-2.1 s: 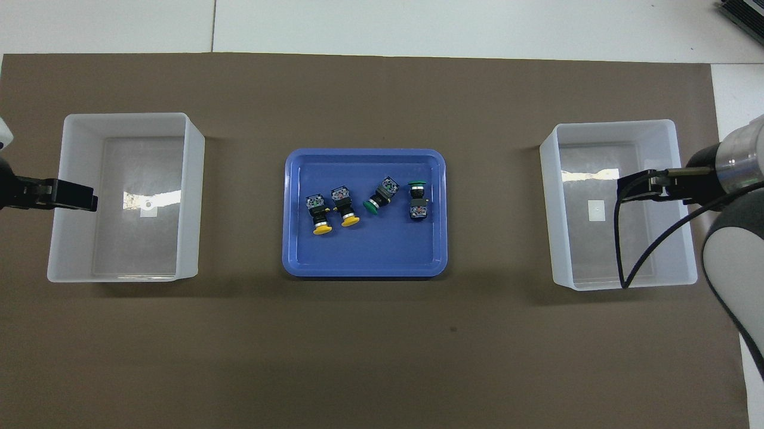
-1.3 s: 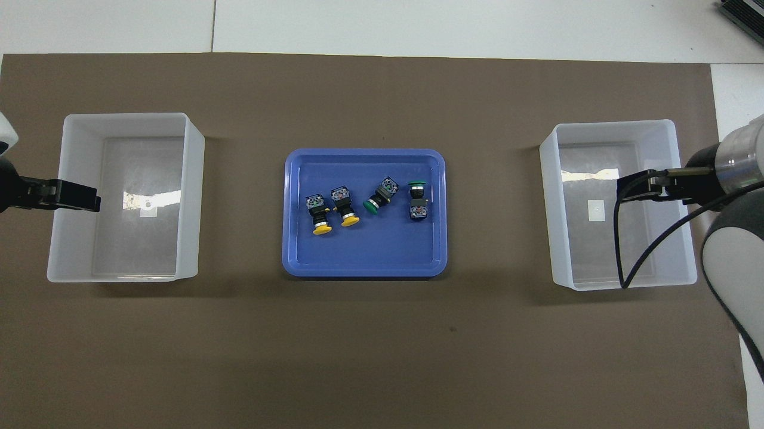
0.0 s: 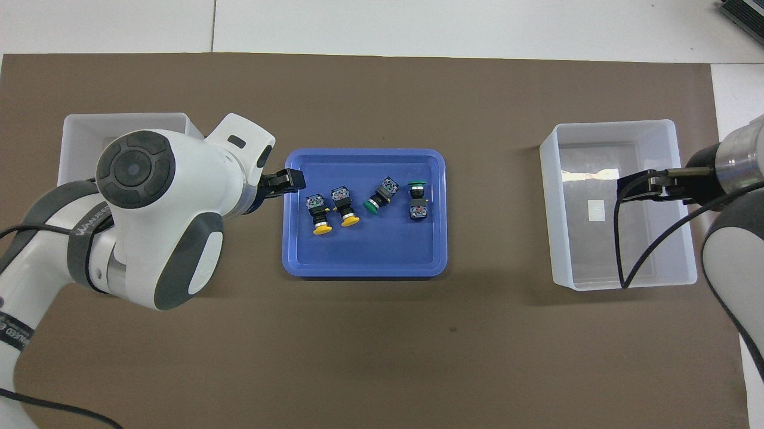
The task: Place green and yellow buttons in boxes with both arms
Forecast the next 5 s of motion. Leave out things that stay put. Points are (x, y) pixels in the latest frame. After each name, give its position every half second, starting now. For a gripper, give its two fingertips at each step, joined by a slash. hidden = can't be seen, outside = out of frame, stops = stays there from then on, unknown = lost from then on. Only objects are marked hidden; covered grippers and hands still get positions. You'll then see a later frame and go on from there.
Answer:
yellow button: (319, 214) (319, 214) (319, 214) (319, 214) (319, 214) (320, 214) (320, 212) (314, 205) (280, 177) (204, 168) (125, 163)
robot's left gripper: (291, 185)/(244, 199) (299, 183)/(254, 197) (330, 201)/(289, 213) (334, 204)/(294, 215) (338, 206)/(299, 218) (333, 211)/(306, 219) (325, 214)/(311, 218) (323, 209)/(309, 213) (288, 176)/(273, 182) (217, 173)/(199, 175) (138, 170)/(120, 171)
robot's right gripper: (683, 197)/(622, 196) (683, 197)/(622, 196) (683, 197)/(622, 196) (683, 197)/(622, 196) (683, 197)/(622, 196) (680, 197)/(618, 197) (676, 194)/(614, 194) (636, 182)/(576, 180) (558, 168)/(505, 163) (499, 172)/(452, 164) (461, 185)/(416, 178)

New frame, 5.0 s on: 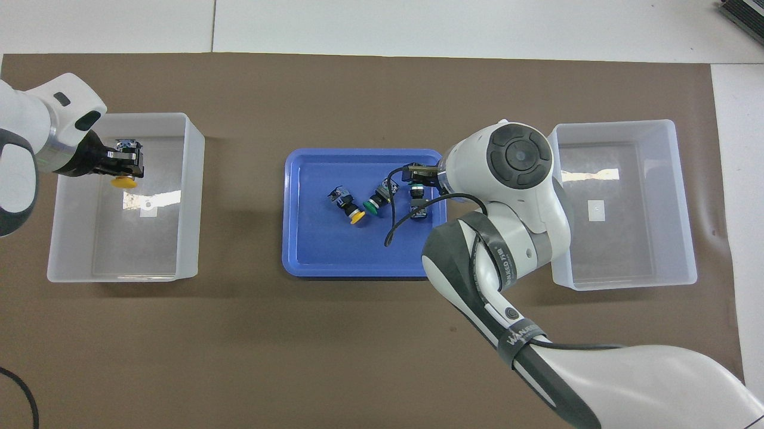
yellow button: (125, 163) (147, 177) (157, 182) (167, 185) (175, 187) hidden (175, 187) (175, 187) (175, 187) (175, 187) hidden
yellow button: (347, 205) (347, 205) (347, 205) (347, 205) (347, 205) (347, 205) (347, 205) (347, 205) (345, 206) (342, 207) (319, 184)
green button: (418, 200) hidden hidden hidden (447, 180) (524, 162) (581, 159) (595, 166) (610, 180) (616, 193) (622, 202)
robot's left gripper: (138, 170)/(120, 171) (157, 183)/(141, 184) (168, 185)/(139, 185) (167, 167)/(125, 167) (243, 162)/(205, 172) (305, 165)/(273, 185) (333, 170)/(306, 193) (342, 176)/(317, 198) (354, 194)/(328, 215) (346, 198)/(336, 207) (325, 175)/(313, 184)
robot's right gripper: (461, 185)/(416, 178) (440, 198)/(398, 195) (430, 205)/(394, 204) (423, 206)/(406, 206) (448, 190)/(430, 188) (535, 173)/(514, 172) (589, 170)/(568, 170) (605, 178)/(584, 179) (624, 192)/(604, 194) (629, 202)/(610, 205) (634, 213)/(615, 215)

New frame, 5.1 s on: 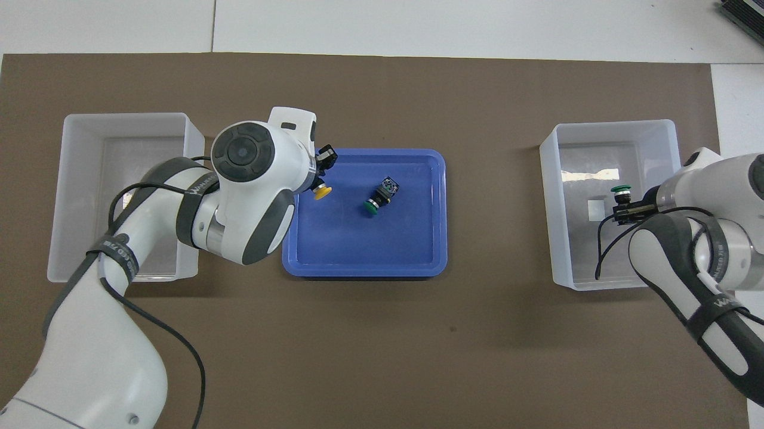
yellow button: (315, 180) (215, 160) (149, 158) (117, 168) (118, 182) (132, 189) stops
green button: (381, 195) (381, 195) (381, 195) (381, 195) (381, 195) (381, 195) (381, 195) (381, 195) (381, 195) (423, 191) (495, 184)
robot's left gripper: (318, 169)/(305, 178) (221, 152)/(205, 159) (163, 153)/(145, 156) (120, 164)/(102, 164) (130, 182)/(114, 182) (144, 185)/(128, 185) (141, 176)/(105, 175) (104, 163)/(60, 163) (100, 170)/(46, 170) (109, 186)/(43, 184) (109, 165)/(43, 163)
robot's right gripper: (634, 213)/(616, 216) (633, 212)/(608, 216) (656, 188)/(610, 194) (593, 160)/(542, 157) (527, 160)/(482, 144) (456, 176)/(417, 153) (413, 189)/(381, 162) (403, 196)/(371, 171) (392, 200)/(378, 189) (413, 188)/(398, 177) (509, 185)/(489, 177)

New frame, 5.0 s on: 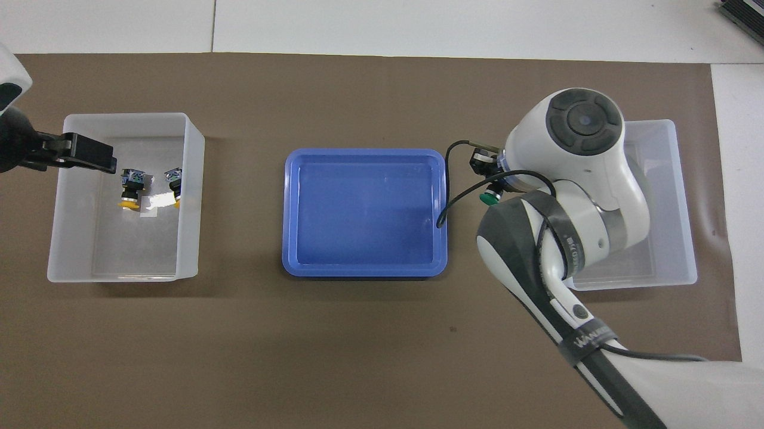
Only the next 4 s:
green button: (495, 184) (579, 192) (606, 196) (592, 196) stops
robot's right gripper: (509, 185)/(489, 177) (601, 189)/(579, 187) (614, 190)/(596, 195) (596, 190)/(580, 196) (607, 187)/(572, 197) (640, 177)/(593, 180) (683, 184)/(624, 180) (698, 183)/(632, 179) (687, 183)/(621, 180)

